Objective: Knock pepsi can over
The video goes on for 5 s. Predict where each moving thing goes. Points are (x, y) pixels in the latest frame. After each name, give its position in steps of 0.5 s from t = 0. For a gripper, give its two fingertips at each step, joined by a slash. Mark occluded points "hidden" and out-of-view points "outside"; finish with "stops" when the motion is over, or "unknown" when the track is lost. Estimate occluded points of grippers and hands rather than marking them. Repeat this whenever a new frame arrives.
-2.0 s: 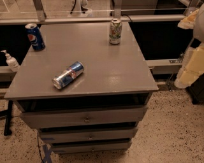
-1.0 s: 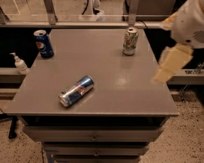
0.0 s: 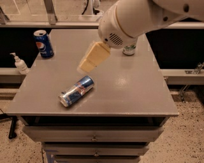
blue Pepsi can: (44, 44) (44, 44) (44, 44) (44, 44) (44, 44) (44, 44) (44, 44) (44, 44) (46, 43) (54, 40) (71, 31)
robot gripper with yellow fingers: (80, 71)/(99, 23) (77, 69)/(96, 23) (69, 65)/(91, 23) (60, 58)/(80, 23) (48, 55)/(67, 25) (40, 55)/(58, 27) (32, 55)/(49, 29) (29, 53)/(45, 32) (34, 49)/(44, 35) (45, 43)/(50, 35) (63, 36)/(67, 28)

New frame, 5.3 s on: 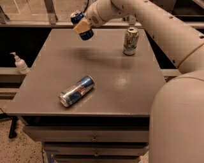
blue Pepsi can: (82, 26) (85, 33) (85, 46) (86, 55) (84, 59) (82, 62) (82, 62) (80, 60) (79, 59) stops
robot gripper with yellow fingers: (74, 31)/(78, 23) (80, 39)/(82, 31) (84, 55)/(84, 45) (87, 64)/(86, 52) (86, 68)/(84, 56) (89, 72)/(80, 55) (90, 72)/(76, 52) (91, 72)/(77, 50) (91, 74)/(75, 51) (90, 76)/(74, 52) (91, 75)/(75, 51)

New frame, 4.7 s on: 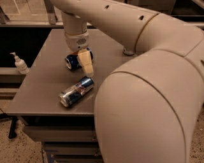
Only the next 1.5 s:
robot gripper with yellow fingers: (90, 76)/(74, 52) (93, 74)/(79, 50) (98, 71)/(90, 44) (105, 78)/(103, 42)

